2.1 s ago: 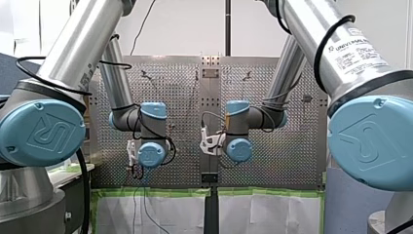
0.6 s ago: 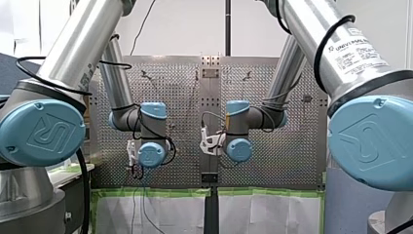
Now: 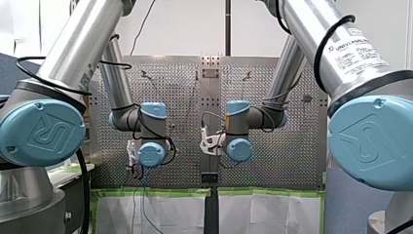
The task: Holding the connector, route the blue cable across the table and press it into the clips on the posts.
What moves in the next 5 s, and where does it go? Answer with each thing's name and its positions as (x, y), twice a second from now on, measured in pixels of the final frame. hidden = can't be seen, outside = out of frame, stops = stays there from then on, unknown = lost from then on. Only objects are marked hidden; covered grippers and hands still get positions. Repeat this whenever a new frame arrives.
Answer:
blue cable with connector: (150, 173) (150, 173) (150, 173) (150, 173) (149, 173) (148, 175) (148, 175) (148, 179) (154, 178) (155, 170) (149, 160)
robot's left gripper: (168, 141) (168, 141) (168, 141) (168, 141) (167, 146) (166, 148) (166, 148) (166, 148) (157, 140) (153, 129) (149, 116)
robot's right gripper: (221, 139) (221, 139) (221, 139) (221, 139) (221, 139) (221, 139) (218, 145) (225, 172) (215, 161) (203, 131) (192, 99)

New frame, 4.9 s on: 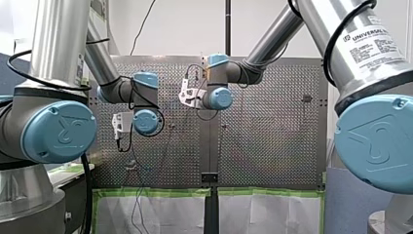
blue cable with connector: (150, 162) (145, 152) (143, 146) (140, 141) (139, 135) (139, 131) stops
robot's left gripper: (150, 119) (142, 106) (132, 91) (131, 84) (131, 72) (133, 68) (121, 65) (125, 71) (125, 72) (128, 76) (124, 80)
robot's right gripper: (193, 103) (185, 98) (183, 89) (181, 84) (179, 73) (180, 66) (176, 68) (178, 75) (182, 73) (183, 72) (186, 72)

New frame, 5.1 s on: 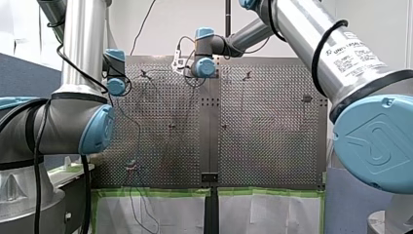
blue cable with connector: (138, 131) (137, 129) (136, 130) (136, 130) (136, 133) (138, 137) (142, 140) (147, 144) (148, 147) stops
robot's left gripper: (124, 80) (121, 80) (119, 80) (119, 80) (121, 82) (128, 90) (140, 94) (147, 90) (151, 89) (154, 90) (150, 89)
robot's right gripper: (186, 72) (185, 73) (181, 76) (181, 76) (180, 76) (179, 76) (176, 73) (174, 73) (171, 72) (168, 71) (166, 71)

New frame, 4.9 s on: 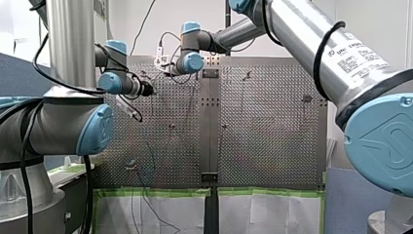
blue cable with connector: (150, 147) (145, 148) (136, 143) (133, 139) (132, 137) (132, 137) (134, 137) (136, 137) (137, 135) stops
robot's left gripper: (152, 88) (148, 91) (141, 82) (133, 75) (127, 73) (132, 75) (132, 79) (133, 77) (134, 77) (130, 79) (126, 80)
robot's right gripper: (167, 71) (165, 71) (166, 71) (166, 67) (166, 67) (167, 68) (168, 71) (169, 73) (175, 74) (176, 74) (179, 74)

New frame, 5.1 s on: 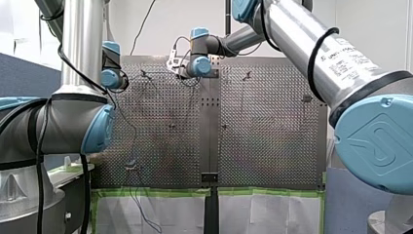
blue cable with connector: (137, 133) (134, 131) (136, 130) (137, 136) (137, 139) (138, 141) (143, 142) stops
robot's left gripper: (125, 81) (118, 80) (119, 79) (133, 84) (132, 91) (141, 87) (145, 82) (150, 82) (151, 78) stops
robot's right gripper: (179, 74) (179, 74) (179, 72) (177, 72) (177, 72) (175, 67) (174, 65) (169, 57) (169, 62) (166, 62) (162, 61)

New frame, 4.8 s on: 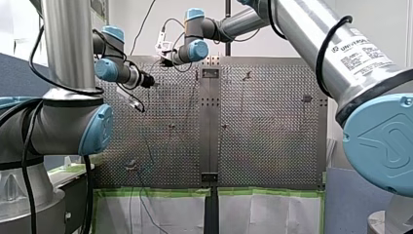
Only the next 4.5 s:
blue cable with connector: (148, 145) (143, 141) (137, 139) (134, 138) (134, 138) (135, 138) (137, 138) (138, 138) (138, 136) (138, 134)
robot's left gripper: (153, 80) (150, 72) (143, 71) (134, 69) (133, 73) (133, 74) (133, 76) (134, 78) (134, 78) (130, 79)
robot's right gripper: (163, 61) (162, 61) (162, 61) (164, 69) (165, 71) (167, 72) (169, 73) (170, 74) (172, 75) (174, 73)

